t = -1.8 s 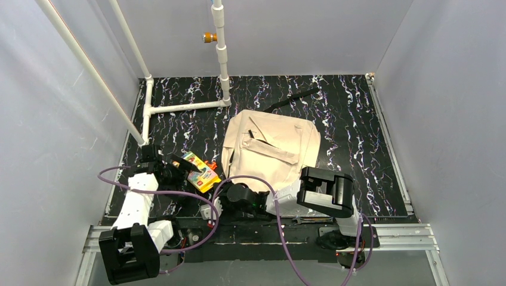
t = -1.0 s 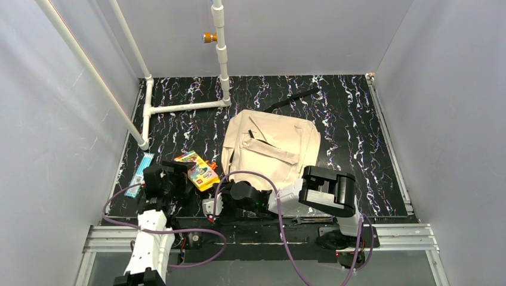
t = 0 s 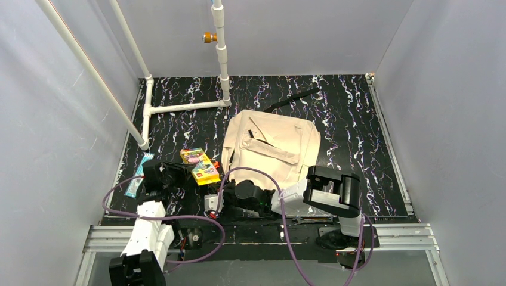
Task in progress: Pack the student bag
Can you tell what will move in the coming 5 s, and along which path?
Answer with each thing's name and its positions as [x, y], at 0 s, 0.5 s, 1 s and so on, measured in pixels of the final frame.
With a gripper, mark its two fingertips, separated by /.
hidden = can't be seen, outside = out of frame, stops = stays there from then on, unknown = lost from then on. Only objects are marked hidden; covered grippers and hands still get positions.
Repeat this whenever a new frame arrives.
yellow crayon box: [200, 166] [199, 164] [201, 154] [205, 131] [214, 134] [230, 141] [233, 142] [239, 144] [248, 148] [261, 150] [298, 137]
robot's left gripper: [193, 169]/[194, 166] [192, 165]/[193, 163] [194, 155]/[195, 153] [196, 132]/[196, 131] [207, 136]/[207, 135] [224, 139]/[225, 139] [226, 138]/[227, 138] [231, 147]/[231, 147] [233, 150]/[234, 149] [219, 143]/[230, 140] [259, 131]/[266, 138]
robot's right gripper: [211, 186]/[211, 186] [216, 182]/[226, 160] [242, 153]/[261, 143] [217, 141]/[225, 146] [221, 145]/[223, 150] [232, 148]/[231, 150] [246, 134]/[243, 138] [250, 136]/[248, 139] [254, 146]/[253, 147] [291, 133]/[291, 136] [317, 130]/[319, 133]

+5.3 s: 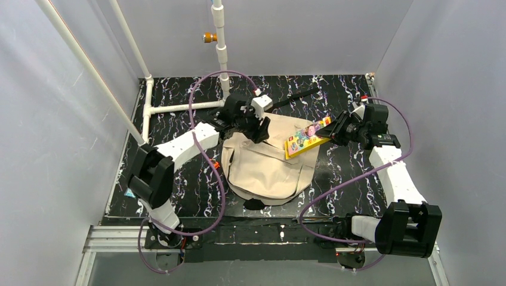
yellow crayon box: [308, 137] [305, 140] [295, 142] [286, 144] [287, 143] [288, 141] [282, 139] [281, 138] [278, 136] [274, 139] [272, 142]
robot's left gripper: [262, 127]/[269, 135] [265, 135]/[269, 146] [265, 127]/[265, 127] [259, 125]/[259, 125] [263, 131]/[263, 131] [264, 135]/[264, 135] [264, 135]/[264, 135] [262, 137]/[262, 137] [265, 137]/[265, 137] [265, 138]/[265, 138] [264, 142]/[264, 143]
robot's right gripper: [317, 131]/[319, 134] [313, 133]/[316, 135] [311, 134]/[312, 136] [297, 136]/[298, 140] [301, 140]/[300, 144] [302, 140]/[301, 144] [301, 133]/[300, 137] [291, 134]/[291, 137] [296, 131]/[296, 135] [274, 132]/[274, 135] [270, 137]/[270, 140]

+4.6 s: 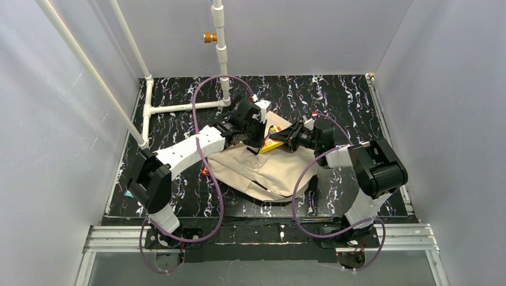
yellow crayon box: [273, 140] [272, 143] [271, 147] [270, 150] [269, 150] [266, 151] [263, 149] [262, 148] hidden hidden hidden
robot's left gripper: [265, 141]/[265, 141] [261, 131]/[269, 135] [263, 124]/[269, 128] [264, 129]/[269, 132] [267, 134]/[267, 134] [266, 125]/[266, 125] [268, 124]/[268, 124] [267, 123]/[267, 123] [268, 123]/[268, 123] [269, 122]/[269, 122] [261, 118]/[270, 122]
robot's right gripper: [270, 136]/[271, 139] [269, 140]/[270, 143] [268, 144]/[269, 146] [268, 146]/[269, 149] [267, 145]/[270, 151] [273, 136]/[276, 140] [263, 132]/[265, 135] [278, 129]/[281, 131] [272, 148]/[272, 148] [257, 135]/[259, 137] [267, 134]/[275, 138]

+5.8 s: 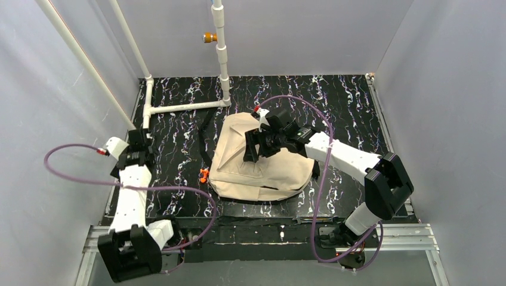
slim light blue packet: hidden hidden [140, 173] [153, 175] [175, 170] [187, 164] [187, 165] [186, 166] [183, 168] [193, 153] [223, 139]
robot's left gripper: [132, 179]/[145, 159] [119, 188]/[123, 165] [123, 194]/[120, 172] [142, 198]/[138, 182] [178, 193]/[183, 173] [170, 172]/[187, 156] [178, 168]/[191, 156] [180, 166]/[185, 159] [174, 168]/[178, 163] [194, 143]/[199, 138] [230, 130]/[235, 127]
robot's right gripper: [244, 159]/[259, 153] [246, 159]/[261, 153] [246, 160]/[261, 154] [245, 161]/[260, 155] [246, 161]/[261, 155] [247, 161]/[262, 154] [248, 161]/[263, 154] [248, 161]/[263, 154] [249, 160]/[265, 153] [249, 143]/[263, 142] [243, 142]/[251, 141]

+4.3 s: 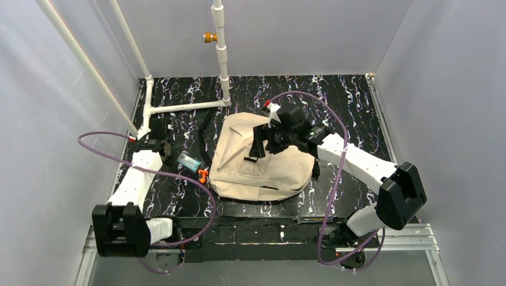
slim light blue packet: [183, 158] [212, 144] [239, 132] [244, 134] [252, 142] [258, 145] [279, 131] [293, 132] [287, 136] [283, 136] [276, 135]
robot's left gripper: [174, 158]/[178, 152] [213, 135]/[218, 131] [238, 132]/[244, 130] [242, 133]/[248, 133] [251, 140]/[257, 142] [255, 139]/[264, 144] [252, 126]/[269, 131] [258, 135]/[265, 138] [256, 132]/[260, 134] [261, 134]/[261, 134] [261, 130]/[261, 130]
robot's right gripper: [250, 154]/[266, 148] [244, 142]/[256, 141] [243, 142]/[250, 141] [263, 122]/[272, 126] [256, 125]/[260, 128] [256, 128]/[258, 129] [300, 108]/[301, 110] [299, 118]/[300, 121] [291, 120]/[292, 122] [288, 121]/[289, 123] [270, 122]/[271, 125]

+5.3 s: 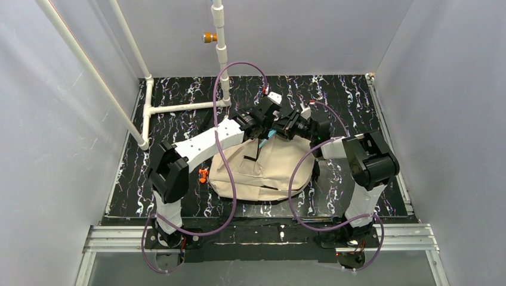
slim light blue packet: [271, 136] [263, 145] [261, 149] [257, 151] hidden hidden hidden hidden hidden hidden hidden
small orange sharpener: [203, 175] [203, 175] [203, 175] [203, 175] [203, 175] [203, 176] [203, 177] [203, 178] [203, 177] [206, 173] [241, 142]
robot's left gripper: [262, 129]/[262, 129] [261, 128]/[261, 128] [261, 128]/[261, 128] [262, 129]/[262, 129] [261, 129]/[261, 129] [257, 128]/[258, 128] [223, 132]/[234, 132] [195, 175]/[209, 172] [198, 180]/[207, 178] [201, 175]/[206, 174] [221, 147]/[225, 145]
robot's right gripper: [267, 124]/[268, 126] [255, 136]/[258, 140] [265, 138]/[269, 142] [261, 134]/[262, 135] [251, 132]/[251, 134] [253, 133]/[257, 138] [257, 139]/[259, 141] [251, 138]/[253, 140] [267, 142]/[272, 144] [268, 145]/[274, 147] [269, 144]/[279, 144]

